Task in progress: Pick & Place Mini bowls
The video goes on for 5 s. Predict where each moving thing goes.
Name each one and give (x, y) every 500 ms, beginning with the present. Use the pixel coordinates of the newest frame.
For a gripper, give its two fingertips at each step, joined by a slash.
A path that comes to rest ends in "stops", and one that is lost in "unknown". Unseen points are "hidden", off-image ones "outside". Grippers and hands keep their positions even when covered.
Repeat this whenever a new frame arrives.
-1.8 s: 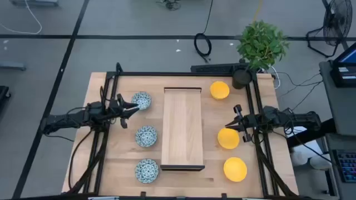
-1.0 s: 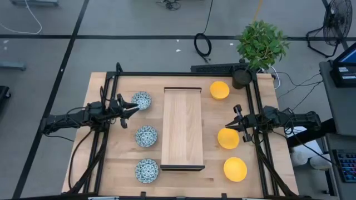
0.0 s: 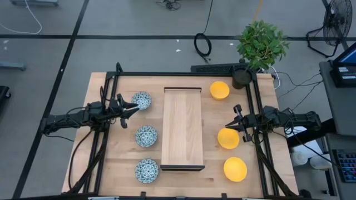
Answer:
robot's right gripper: (227, 126)/(227, 126) (227, 126)/(227, 126) (227, 126)/(227, 126) (227, 126)/(227, 126) (227, 126)/(227, 126) (227, 126)/(227, 126) (227, 126)/(227, 125) (232, 123)/(232, 123) (224, 99)/(226, 94) (212, 99)/(217, 93) (215, 97)/(220, 91)

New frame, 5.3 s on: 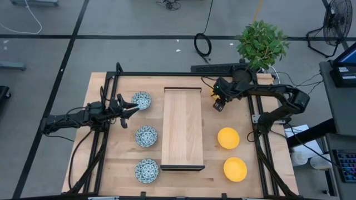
yellow mini bowl: (220, 90) (218, 86) (216, 83) (211, 80) (195, 82) (182, 91) (184, 97) stops
robot's right gripper: (217, 100)/(221, 95) (219, 99)/(220, 98) (216, 92)/(216, 92) (208, 88)/(208, 88) (192, 93)/(192, 93) (180, 103)/(180, 103) (181, 107)/(181, 107) (181, 108)/(182, 107) (184, 116)/(185, 110) (217, 155)/(217, 149) (236, 159)/(238, 153)

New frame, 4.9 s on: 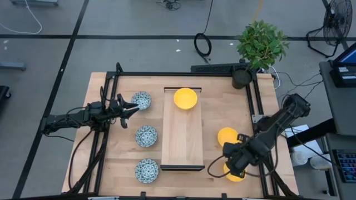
robot's right gripper: (234, 160)/(235, 155) (240, 164)/(243, 156) (239, 165)/(242, 158) (239, 165)/(241, 158) (239, 165)/(241, 158) (239, 165)/(241, 158) (238, 166)/(241, 159) (238, 166)/(241, 159) (237, 166)/(239, 159) (235, 163)/(236, 156) (234, 161)/(235, 156)

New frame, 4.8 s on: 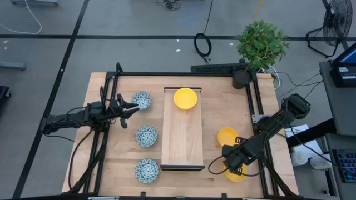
yellow mini bowl: (235, 169) (235, 169) (234, 170) (231, 176) (229, 182) (227, 187) (222, 186) (205, 165) (183, 126) (171, 90) (168, 76)
robot's right gripper: (234, 161)/(235, 155) (234, 160)/(234, 157) (234, 159)/(234, 159) (229, 167)/(229, 167) (227, 172)/(227, 172) (224, 177)/(224, 177) (220, 176)/(220, 176) (202, 156)/(202, 156) (188, 112)/(188, 112) (178, 67)/(178, 67) (174, 50)/(174, 50)

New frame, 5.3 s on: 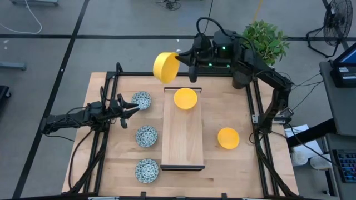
yellow mini bowl: (166, 68) (180, 74) (186, 80) (185, 86) (185, 93) (185, 96) (186, 98) stops
robot's right gripper: (177, 55)/(177, 55) (190, 63)/(190, 63) (195, 76)/(195, 76) (190, 82)/(190, 82) (191, 84)/(191, 84) (193, 88)/(193, 88) (192, 89)/(192, 89) (192, 89)/(192, 89) (192, 90)/(193, 87) (183, 84)/(184, 81) (187, 95)/(187, 95)

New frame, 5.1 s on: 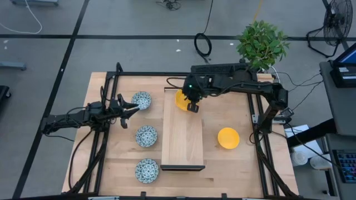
robot's right gripper: (187, 96)/(187, 96) (184, 90)/(184, 90) (205, 103)/(205, 103) (224, 128)/(224, 128) (226, 141)/(226, 141) (225, 140)/(225, 140) (223, 137)/(223, 137) (227, 136)/(227, 135) (228, 140)/(231, 135) (231, 129)/(235, 125) (231, 132)/(235, 128)

